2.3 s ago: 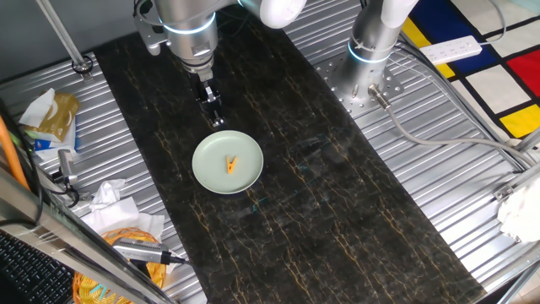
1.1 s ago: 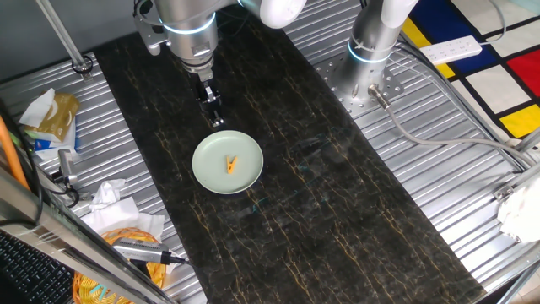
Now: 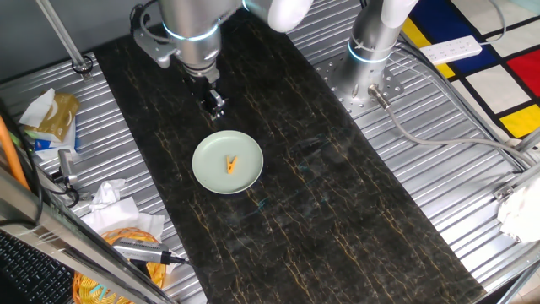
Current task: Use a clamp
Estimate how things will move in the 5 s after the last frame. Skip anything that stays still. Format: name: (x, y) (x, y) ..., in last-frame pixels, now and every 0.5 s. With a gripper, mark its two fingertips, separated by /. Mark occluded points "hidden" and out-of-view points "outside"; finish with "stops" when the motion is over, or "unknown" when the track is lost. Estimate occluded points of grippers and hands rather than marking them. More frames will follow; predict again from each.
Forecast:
gripper: (215, 118)/(202, 106) (209, 112)/(209, 112) (213, 114)/(213, 114) (221, 120)/(221, 120) (223, 129)/(223, 129) (225, 137)/(225, 137) (226, 138)/(226, 138) (228, 144)/(228, 144) stops

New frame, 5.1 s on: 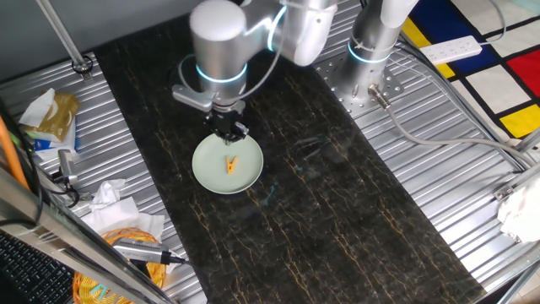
gripper: (228, 144)/(228, 144) (227, 144)/(227, 144) (226, 148)/(226, 148) (226, 148)/(226, 148) (225, 148)/(225, 148) (222, 150)/(222, 150) (218, 153)/(218, 153) stops

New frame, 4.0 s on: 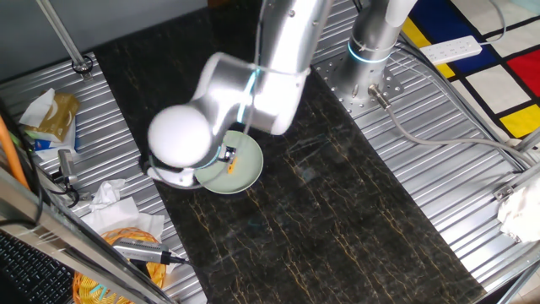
gripper: (216, 153)/(216, 153) (215, 153)/(215, 153) (216, 154)/(216, 154) (213, 150)/(213, 150) (212, 141)/(212, 141) (215, 141)/(215, 141) (219, 142)/(214, 142) stops

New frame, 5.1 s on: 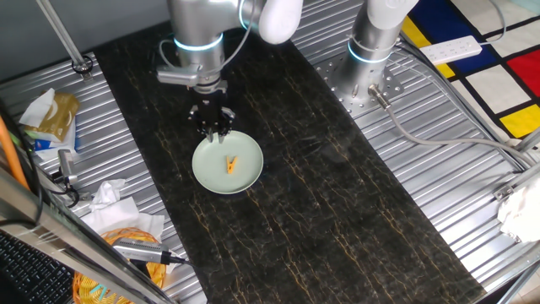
gripper: (220, 142)/(213, 142) (220, 142)/(213, 142) (222, 139)/(209, 139) (225, 135)/(212, 136) (230, 142)/(217, 144) (231, 147)/(217, 149) (227, 156)/(215, 157) stops

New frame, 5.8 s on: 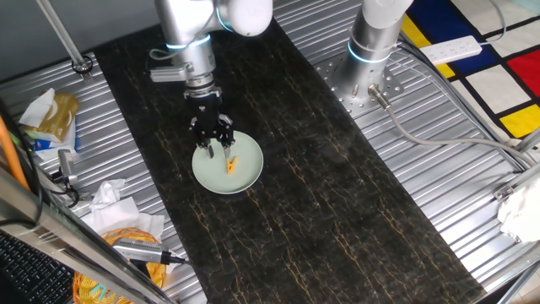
gripper: (227, 158)/(214, 158) (226, 158)/(215, 159) (223, 159)/(217, 159) (227, 158)/(214, 158) (232, 162)/(219, 162) (236, 158)/(223, 159) stops

